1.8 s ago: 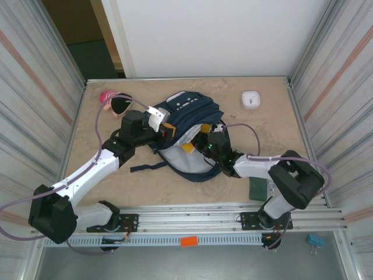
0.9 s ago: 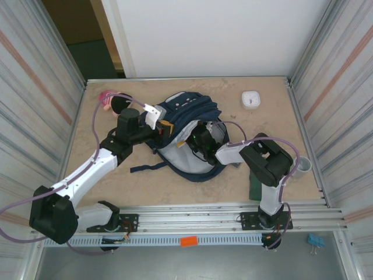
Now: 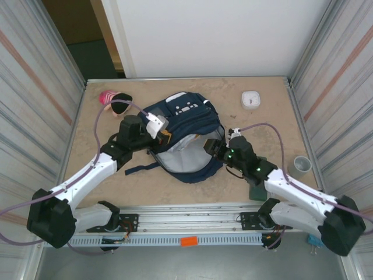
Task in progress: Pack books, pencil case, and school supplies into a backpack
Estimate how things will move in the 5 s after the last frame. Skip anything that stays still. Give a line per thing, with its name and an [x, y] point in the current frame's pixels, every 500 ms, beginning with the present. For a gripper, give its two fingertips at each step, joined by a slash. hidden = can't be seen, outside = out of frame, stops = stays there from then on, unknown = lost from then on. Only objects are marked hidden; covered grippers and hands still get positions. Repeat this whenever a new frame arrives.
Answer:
navy blue backpack: [184, 135] [182, 135] [180, 135] [180, 135] [180, 135] [181, 132] [182, 128] [183, 126] [181, 126] [177, 126] [169, 126]
robot's left gripper: [170, 133]/[170, 133] [165, 144]/[171, 149] [147, 143]/[156, 144] [144, 146]/[153, 146] [144, 145]/[153, 145] [143, 143]/[152, 143] [148, 145]/[156, 147] [153, 145]/[159, 147] [161, 145]/[161, 145] [171, 153]/[172, 154] [168, 159]/[169, 159]
robot's right gripper: [206, 141]/[215, 146] [204, 155]/[216, 148] [187, 181]/[191, 164] [184, 178]/[185, 159] [184, 177]/[185, 162] [191, 159]/[191, 158] [202, 138]/[202, 138] [202, 138]/[202, 138] [203, 136]/[203, 136] [192, 145]/[192, 144] [177, 149]/[184, 140]

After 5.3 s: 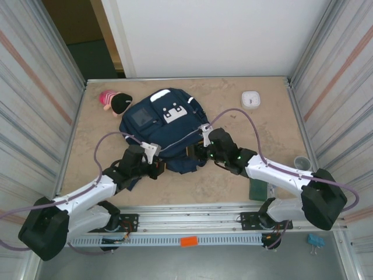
robot's left gripper: [165, 163]/[165, 163] [167, 169]/[168, 169] [179, 173]/[183, 177] [161, 153]/[171, 165] [154, 161]/[157, 177] [158, 159]/[159, 171] [163, 168]/[163, 168] [175, 169]/[175, 169] [176, 169]/[176, 169] [175, 167]/[175, 167] [171, 162]/[171, 162]
robot's right gripper: [189, 146]/[196, 144] [191, 153]/[195, 154] [188, 154]/[192, 154] [196, 148]/[204, 147] [191, 155]/[198, 153] [189, 156]/[196, 154] [195, 154]/[204, 152] [187, 159]/[196, 154] [177, 164]/[185, 155] [182, 155]/[183, 154] [198, 147]/[199, 147]

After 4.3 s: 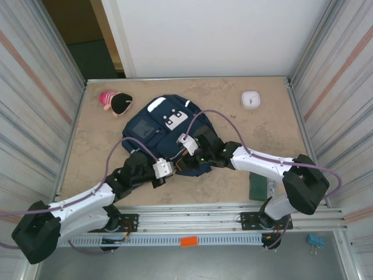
robot's left gripper: [176, 168]/[176, 168] [173, 164]/[173, 164] [161, 158]/[161, 158] [143, 153]/[154, 152] [146, 175]/[154, 167] [140, 164]/[148, 155] [142, 170]/[146, 161] [150, 170]/[153, 166] [143, 165]/[144, 165] stops
robot's right gripper: [178, 162]/[182, 156] [192, 149]/[193, 148] [200, 149]/[201, 148] [194, 160]/[194, 160] [184, 166]/[184, 166] [166, 166]/[166, 166] [163, 165]/[163, 165] [163, 165]/[163, 165] [180, 162]/[180, 162] [167, 160]/[176, 158] [161, 159]/[171, 158]

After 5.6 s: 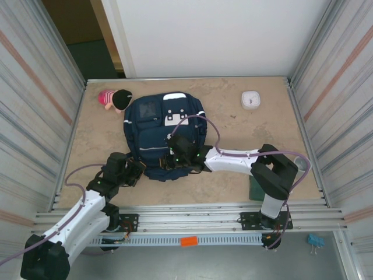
navy blue backpack: [165, 135] [165, 135] [165, 135] [166, 135] [164, 138] [162, 140] [162, 141] [163, 141] stops
robot's left gripper: [144, 166]/[144, 165] [144, 165]/[145, 164] [145, 163]/[145, 163] [142, 160]/[143, 160] [130, 157]/[139, 151] [154, 146]/[166, 156] [174, 148]/[181, 155] [177, 152]/[177, 153] [167, 146]/[177, 156] [132, 143]/[146, 140] [141, 164]/[153, 158]
robot's right gripper: [163, 160]/[164, 160] [183, 154]/[183, 154] [200, 145]/[201, 145] [211, 136]/[212, 136] [203, 135]/[204, 135] [194, 137]/[194, 137] [191, 139]/[192, 138] [203, 130]/[204, 130] [204, 124]/[210, 127] [183, 138]/[191, 137] [190, 152]/[198, 152]

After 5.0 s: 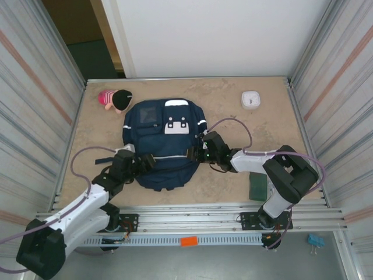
navy blue backpack: [164, 143] [166, 143] [166, 143] [166, 143] [166, 143] [164, 139] [163, 140] [163, 140] [161, 143] [162, 148] [168, 153]
robot's left gripper: [140, 164]/[152, 158] [141, 145]/[156, 149] [157, 148]/[167, 162] [167, 150]/[175, 166] [178, 155]/[181, 163] [174, 140]/[174, 141] [173, 130]/[174, 131] [172, 129]/[172, 130] [170, 131]/[170, 132] [169, 134]/[169, 135] [172, 145]/[172, 146]
robot's right gripper: [190, 152]/[198, 153] [197, 139]/[205, 139] [191, 164]/[192, 164] [191, 166]/[191, 166] [192, 166]/[194, 166] [193, 153]/[203, 153] [194, 156]/[207, 157] [187, 158]/[192, 158] [191, 163]/[193, 163] [199, 156]/[211, 154] [201, 146]/[214, 136]

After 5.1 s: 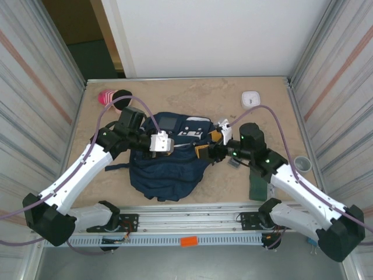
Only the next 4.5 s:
robot's left gripper: [172, 147]/[172, 148] [173, 147]/[173, 148] [177, 134]/[179, 149] [182, 148]/[182, 148] [175, 148]/[175, 149] [175, 148]/[175, 149] [175, 144]/[175, 145] [174, 142]/[174, 143] [174, 140]/[175, 141] [175, 136]/[176, 137]
robot's right gripper: [196, 146]/[208, 134] [184, 145]/[186, 139] [186, 144]/[186, 144] [187, 146]/[189, 141] [205, 145]/[211, 141] [201, 141]/[204, 139] [203, 141]/[203, 141] [201, 143]/[202, 142] [200, 145]/[202, 144] [199, 145]/[199, 145]

